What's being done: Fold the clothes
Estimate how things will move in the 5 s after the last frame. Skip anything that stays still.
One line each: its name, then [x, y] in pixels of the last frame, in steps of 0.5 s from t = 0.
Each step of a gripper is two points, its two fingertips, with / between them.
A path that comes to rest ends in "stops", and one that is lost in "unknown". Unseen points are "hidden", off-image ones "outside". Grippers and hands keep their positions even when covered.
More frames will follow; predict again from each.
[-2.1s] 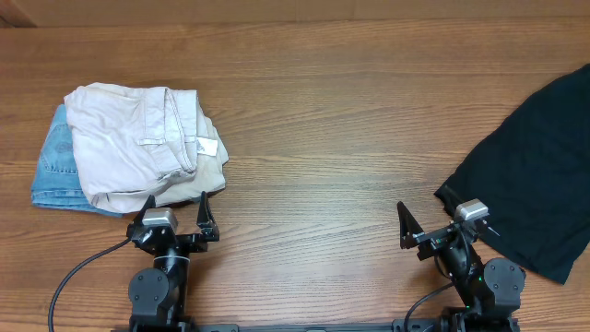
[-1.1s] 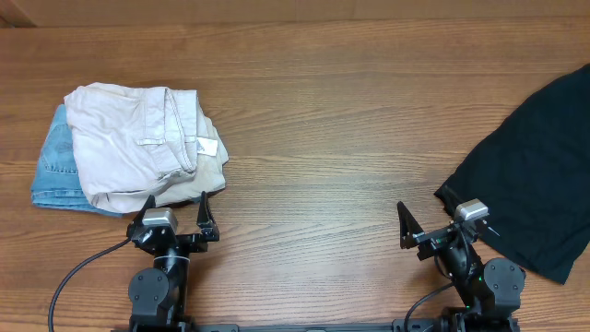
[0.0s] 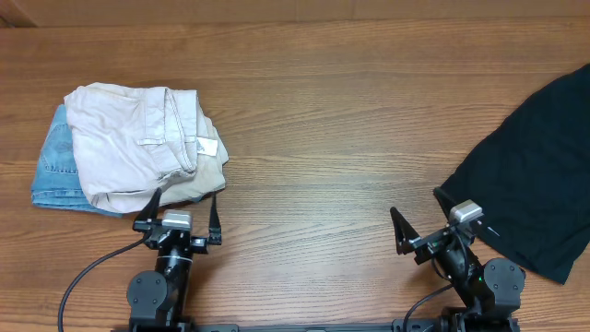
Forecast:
black shorts: [542, 175] [542, 175] [542, 175] [534, 170] [521, 162] [508, 154] [431, 146] [413, 145] [479, 159] [479, 159] [432, 163]
robot's left gripper: [162, 190]/[214, 196] [153, 166]/[211, 176] [184, 99]/[233, 107] [194, 100]/[241, 109] [193, 100]/[241, 109] [193, 97]/[241, 106] [194, 99]/[241, 108] [212, 97]/[257, 108] [211, 95]/[257, 106] [211, 95]/[257, 106] [211, 99]/[257, 110]
robot's right gripper: [392, 210]/[433, 190] [406, 191]/[444, 176] [404, 145]/[441, 159] [519, 101]/[544, 134] [573, 133]/[588, 174] [517, 150]/[522, 158] [390, 133]/[394, 134] [406, 170]/[406, 170] [505, 179]/[505, 179] [452, 115]/[452, 115] [388, 132]/[388, 132]

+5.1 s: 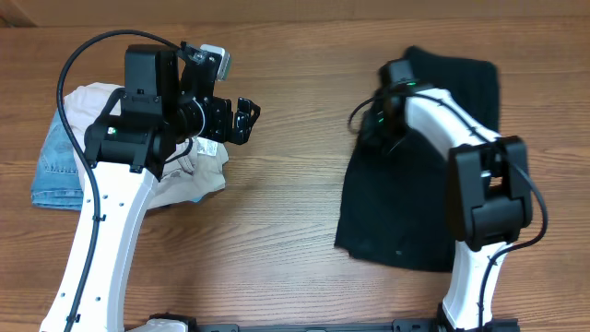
black shorts: [422, 164] [415, 168] [431, 164] [450, 159] [452, 156] [446, 155] [385, 168] [389, 166] [391, 161] [392, 152] [388, 151]
robot's left gripper: [211, 100]/[257, 111] [211, 95]/[257, 106] [211, 82]/[257, 95] [211, 82]/[257, 95] [211, 84]/[257, 96] [211, 89]/[257, 101] [202, 76]/[248, 90] [264, 124]/[296, 142] [274, 155]/[274, 156] [262, 158]/[281, 167] [270, 95]/[302, 109]
robot's right gripper: [370, 146]/[370, 146] [410, 144]/[410, 144] [445, 204]/[445, 204] [513, 109]/[515, 111] [400, 92]/[400, 92] [359, 115]/[359, 115] [312, 138]/[314, 138] [465, 146]/[482, 163] [462, 188]/[465, 192] [493, 139]/[495, 141] [475, 137]/[491, 153]

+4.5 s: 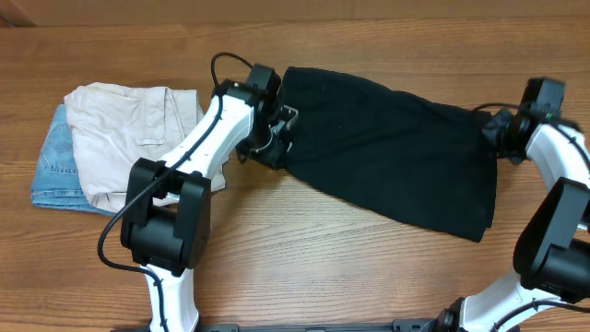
black shorts: [392, 151] [388, 151] [390, 140] [394, 127] [394, 127] [395, 127] [392, 136] [387, 146] [392, 145] [407, 146] [418, 158]
robot's left gripper: [262, 155]/[283, 164] [271, 96]/[301, 109] [271, 102]/[298, 114] [274, 83]/[303, 96] [289, 99]/[293, 100] [305, 101]/[305, 101] [352, 188]/[352, 188] [347, 219]/[347, 219] [344, 212]/[344, 212] [332, 207]/[332, 207] [327, 202]/[342, 217]
robot's right gripper: [495, 136]/[497, 138] [473, 144]/[485, 156] [467, 124]/[467, 124] [459, 113]/[464, 119] [467, 110]/[472, 117] [488, 117]/[494, 124] [515, 124]/[521, 132] [491, 107]/[502, 120] [448, 125]/[449, 125] [534, 168]/[534, 168] [542, 201]/[544, 203]

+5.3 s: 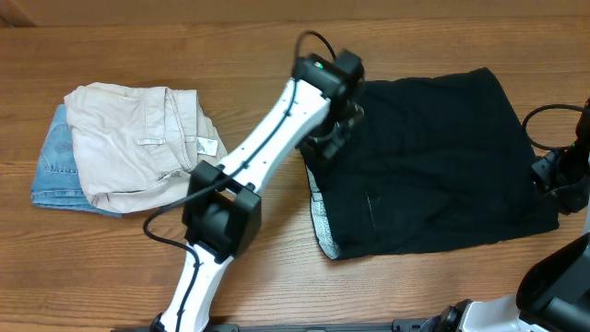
black shorts: [425, 166] [418, 162] [410, 157] [404, 153] [402, 152] [399, 150] [400, 149] [400, 149] [391, 144] stops
robot's left gripper: [313, 148]/[329, 159] [321, 119]/[321, 119] [296, 93]/[296, 93] [282, 74]/[286, 75] [302, 108]/[302, 108] [266, 66]/[266, 66] [290, 107]/[291, 107] [295, 107]/[295, 107] [266, 71]/[266, 71] [290, 106]/[295, 107] [310, 140]/[317, 143]
robot's right gripper: [538, 192]/[557, 209] [525, 163]/[541, 182] [505, 143]/[521, 161] [496, 138]/[512, 155] [496, 138]/[512, 155] [496, 137]/[512, 154] [496, 138]/[512, 155] [497, 135]/[513, 152] [496, 135]/[514, 153] [491, 128]/[521, 159] [488, 139]/[519, 171]

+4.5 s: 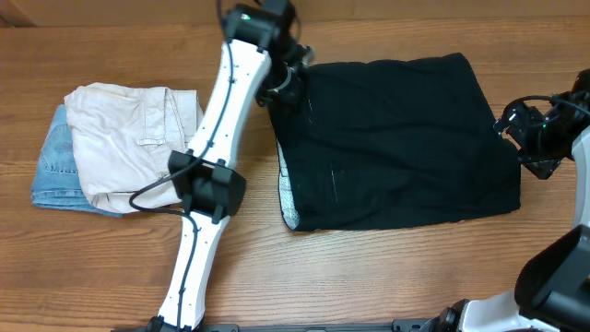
black shorts: [391, 144] [391, 144] [391, 144] [386, 154] [377, 168] [373, 172] [372, 172] [372, 172] [372, 172] [348, 153] [340, 147]
robot's left gripper: [294, 108]/[299, 109] [305, 143]/[314, 147] [292, 224]/[312, 234] [281, 251]/[281, 251] [263, 252]/[263, 252] [255, 250]/[255, 250] [244, 246]/[248, 248] [257, 174]/[274, 180] [279, 148]/[279, 148] [269, 102]/[269, 102] [256, 88]/[269, 88]
robot's right gripper: [491, 129]/[521, 160] [489, 140]/[520, 172] [491, 142]/[521, 174] [491, 142]/[521, 174] [493, 141]/[515, 164] [462, 158]/[463, 159] [474, 136]/[474, 137] [479, 105]/[486, 111] [471, 116]/[479, 122] [470, 114]/[480, 123] [445, 123]/[465, 140]

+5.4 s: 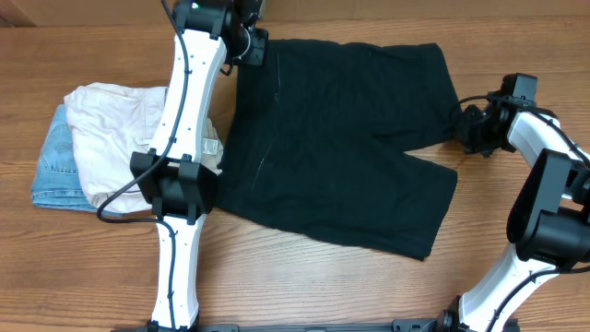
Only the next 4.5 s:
black shorts: [338, 145] [349, 142] [360, 140] [369, 138] [369, 138] [369, 138] [369, 138] [369, 138] [369, 135] [371, 128]
robot's left gripper: [247, 56]/[262, 58] [242, 70]/[255, 72] [213, 65]/[234, 69] [214, 155]/[237, 158] [236, 205]/[266, 205] [253, 207]/[253, 207] [253, 197]/[254, 197] [253, 197]/[254, 197] [253, 200]/[253, 200] [248, 186]/[249, 186]
robot's right gripper: [455, 133]/[455, 133] [503, 120]/[517, 140] [506, 142]/[517, 164] [493, 157]/[511, 186] [463, 176]/[484, 205] [461, 186]/[483, 214] [439, 243]/[446, 253] [437, 232]/[450, 254] [449, 236]/[450, 236] [469, 221]/[469, 221]

